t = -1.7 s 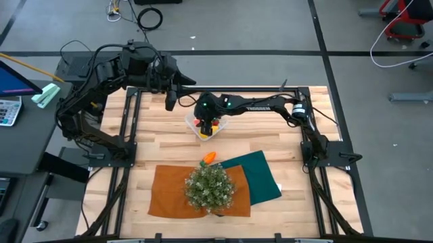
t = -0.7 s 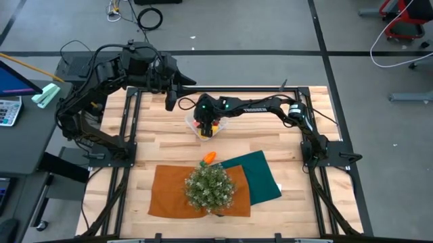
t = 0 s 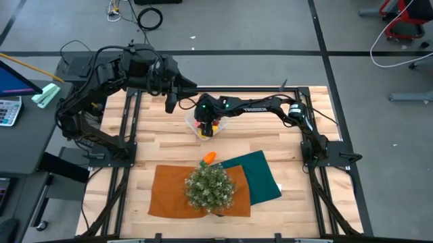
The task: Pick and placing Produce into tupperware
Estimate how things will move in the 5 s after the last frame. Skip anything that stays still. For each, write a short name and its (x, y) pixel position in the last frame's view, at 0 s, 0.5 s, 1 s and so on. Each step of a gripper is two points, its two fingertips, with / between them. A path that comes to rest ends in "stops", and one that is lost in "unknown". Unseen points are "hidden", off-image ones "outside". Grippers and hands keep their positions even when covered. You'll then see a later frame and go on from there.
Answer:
robot's left gripper: (197, 87)/(198, 94) (197, 87)/(198, 94) (198, 85)/(199, 93) (204, 79)/(205, 86) (211, 101)/(215, 103) (204, 114)/(208, 117) (203, 133)/(208, 136) (212, 134)/(217, 138) (209, 139)/(213, 144) (212, 143)/(214, 148) (213, 142)/(215, 146)
robot's right gripper: (198, 127)/(199, 118) (200, 124)/(201, 116) (222, 119)/(222, 113) (256, 129)/(256, 124) (263, 136)/(264, 132) (264, 141)/(265, 137) (265, 141)/(265, 137) (270, 144)/(271, 140) (270, 143)/(272, 139) (271, 145)/(273, 142) (264, 142)/(266, 138)

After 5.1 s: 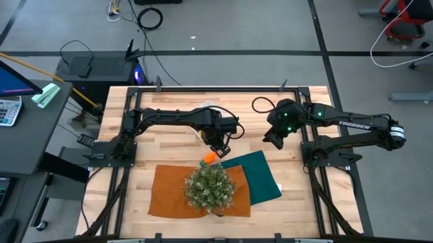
robot's left gripper: (213, 144)/(216, 148) (211, 147)/(218, 151) (207, 148)/(220, 154) (205, 150)/(218, 157) (205, 153)/(219, 161) (204, 154)/(218, 163) (203, 158)/(216, 167) (203, 159)/(217, 168) (207, 159)/(218, 167) stops

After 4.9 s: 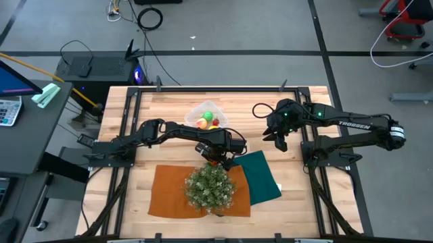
orange toy carrot: (213, 161) (216, 155) (220, 148) (223, 130) (210, 119) (201, 114) (198, 119) stops
robot's left gripper: (210, 161)/(216, 165) (209, 159)/(215, 163) (218, 149)/(225, 152) (224, 130)/(231, 130) (207, 120)/(214, 121) (197, 113)/(204, 115) (193, 121)/(199, 124) (192, 120)/(199, 123) (193, 117)/(201, 121) (201, 111)/(209, 115) (229, 101)/(234, 103)

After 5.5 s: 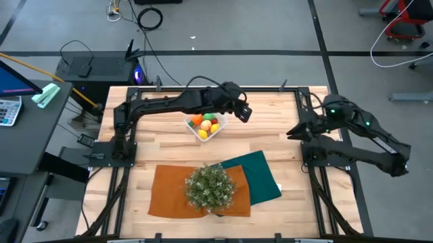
robot's left gripper: (245, 103)/(247, 104) (251, 98)/(252, 99) (254, 106)/(255, 107) (254, 109)/(255, 110) (250, 100)/(251, 101) (246, 96)/(247, 97) (246, 97)/(247, 98) (246, 98)/(247, 99) (246, 98)/(247, 99) (257, 80)/(257, 80) (246, 97)/(246, 97)
robot's right gripper: (286, 138)/(286, 136) (283, 129)/(283, 129) (276, 118)/(276, 118) (274, 118)/(274, 118) (275, 128)/(275, 128) (281, 157)/(281, 157) (268, 148)/(268, 148) stops

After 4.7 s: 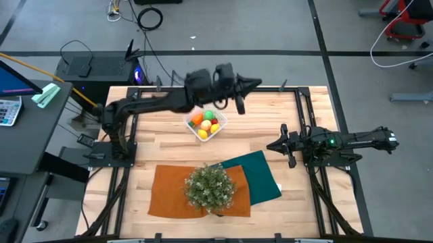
robot's left gripper: (261, 81)/(262, 81) (237, 104)/(237, 105) (192, 111)/(192, 112) (167, 125)/(167, 126) (172, 136)/(172, 136) (167, 136)/(166, 137) (161, 136)/(161, 137) (163, 138)/(163, 139) (168, 143)/(168, 144) stops

